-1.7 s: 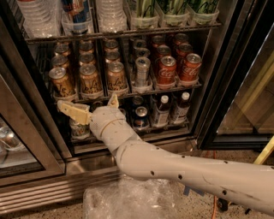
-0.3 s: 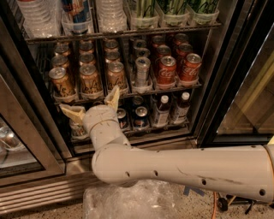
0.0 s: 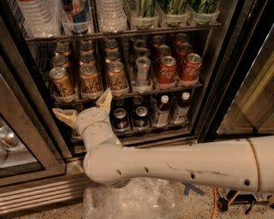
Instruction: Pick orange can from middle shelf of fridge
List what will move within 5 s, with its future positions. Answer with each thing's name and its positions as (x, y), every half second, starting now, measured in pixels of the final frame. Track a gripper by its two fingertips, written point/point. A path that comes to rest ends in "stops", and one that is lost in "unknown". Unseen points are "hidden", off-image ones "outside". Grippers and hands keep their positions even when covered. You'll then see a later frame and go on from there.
robot gripper: (53, 110)/(109, 89) (57, 105)/(105, 89) (68, 99)/(94, 89) (73, 97)/(90, 91) (64, 103)/(99, 90) (54, 109)/(109, 89) (58, 106)/(105, 89) (62, 103)/(101, 89) (61, 99)/(99, 85) (59, 94)/(99, 80) (56, 89)/(98, 74)

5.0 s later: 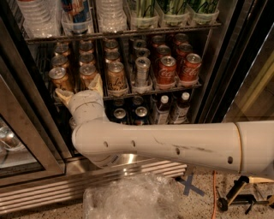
robot gripper: (56, 89)/(98, 74) (54, 92)/(102, 75) (52, 94)/(105, 75) (57, 93)/(111, 77) (57, 93)/(111, 77) (59, 92)/(111, 78) (65, 89)/(107, 78) (67, 79)/(105, 70) (68, 70)/(104, 62) (65, 71)/(109, 61) (64, 73)/(111, 62)

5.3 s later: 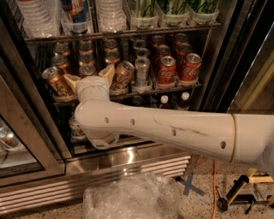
orange LaCroix can: (90, 80) (90, 80) (90, 80) (90, 80) (90, 80) (90, 79) (87, 77) (82, 74) (79, 72) (83, 82) (89, 96)
robot gripper: (64, 75)/(113, 64) (65, 75)/(111, 65) (75, 72)/(100, 66) (76, 72)/(100, 67) (76, 72)/(100, 67) (75, 72)/(99, 66) (72, 69)/(97, 62) (65, 66)/(91, 58) (60, 65)/(86, 56) (64, 75)/(91, 66) (70, 90)/(97, 80)

